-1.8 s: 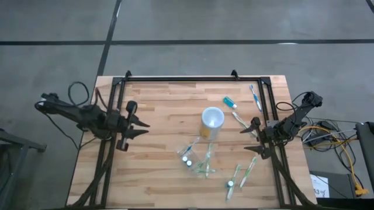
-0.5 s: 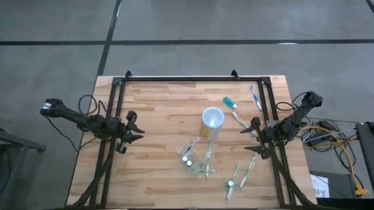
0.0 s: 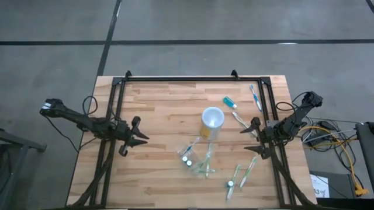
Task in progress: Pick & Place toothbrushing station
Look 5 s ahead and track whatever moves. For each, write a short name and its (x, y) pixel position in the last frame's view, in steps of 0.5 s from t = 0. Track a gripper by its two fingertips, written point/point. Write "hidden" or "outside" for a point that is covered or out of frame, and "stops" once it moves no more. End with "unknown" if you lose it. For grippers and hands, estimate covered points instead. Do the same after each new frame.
white canister with yellow label: (212, 123) (212, 123) (212, 123) (212, 123) (212, 123) (211, 123) (211, 123) (210, 121) (204, 113) (196, 102) (190, 94)
robot's right gripper: (244, 148)/(240, 134) (244, 148)/(240, 133) (244, 148)/(240, 133) (242, 144)/(240, 130) (239, 132)/(241, 119) (233, 129)/(237, 117) (221, 130)/(226, 120) (214, 133)/(220, 123) (209, 124)/(216, 115) (200, 114)/(206, 106) (192, 102)/(198, 95)

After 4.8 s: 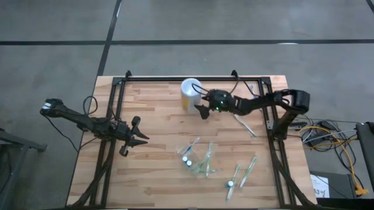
robot's right gripper: (194, 105)/(201, 98) (190, 101)/(197, 94) (201, 96)/(208, 90) (226, 89)/(235, 86) (233, 87)/(242, 85) (230, 84)/(239, 81) (231, 87)/(240, 83) (240, 88)/(249, 86) (245, 88)/(253, 87) (247, 88)/(254, 87) (248, 85)/(256, 84)

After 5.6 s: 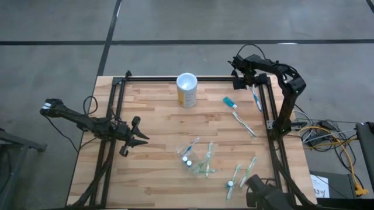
robot's right gripper: (246, 89)/(254, 88) (247, 93)/(254, 92) (247, 93)/(252, 92) (248, 87)/(253, 86) (248, 86)/(253, 86) (244, 86)/(249, 86) (244, 79)/(248, 80) (247, 76)/(250, 79) (252, 78)/(255, 81) (254, 83)/(256, 86) (256, 83)/(257, 85)

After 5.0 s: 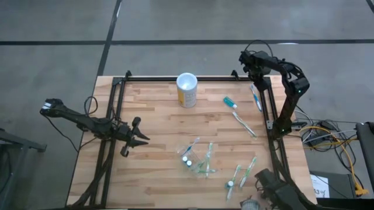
robot's right gripper: (256, 83)/(257, 85) (253, 87)/(255, 89) (251, 87)/(253, 89) (253, 84)/(255, 87) (256, 83)/(257, 86) (252, 88)/(253, 90) (251, 89)/(253, 91) (258, 95)/(260, 97) (257, 102)/(259, 103) (253, 104)/(255, 105) (260, 108)/(262, 109)

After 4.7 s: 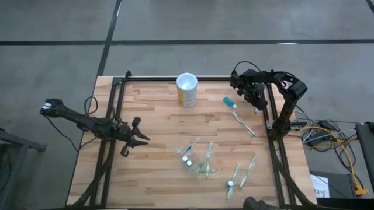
blue and white toothbrush: (257, 100) (257, 100) (256, 100) (254, 100) (247, 100) stops
robot's right gripper: (254, 105)/(256, 106) (259, 109)/(260, 110) (255, 110)/(257, 111) (252, 110)/(254, 111) (231, 99)/(234, 100) (228, 87)/(231, 87) (233, 90)/(235, 87) (232, 92)/(233, 90) (230, 96)/(231, 93) stops

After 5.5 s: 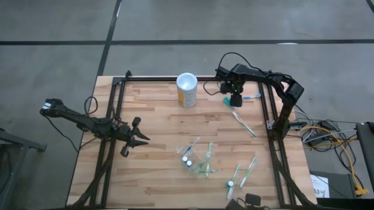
blue and white toothbrush: (245, 97) (245, 97) (245, 97) (245, 97) (246, 99) (247, 101) (236, 101) (223, 100) (210, 100) stops
robot's right gripper: (237, 99)/(237, 94) (234, 99)/(234, 94) (235, 101)/(235, 96) (236, 102)/(236, 98) (235, 99)/(235, 98) (235, 97)/(235, 97) (231, 89)/(231, 89) (226, 88)/(226, 88) (222, 94)/(222, 94) (215, 105)/(215, 105) (216, 105)/(216, 105)

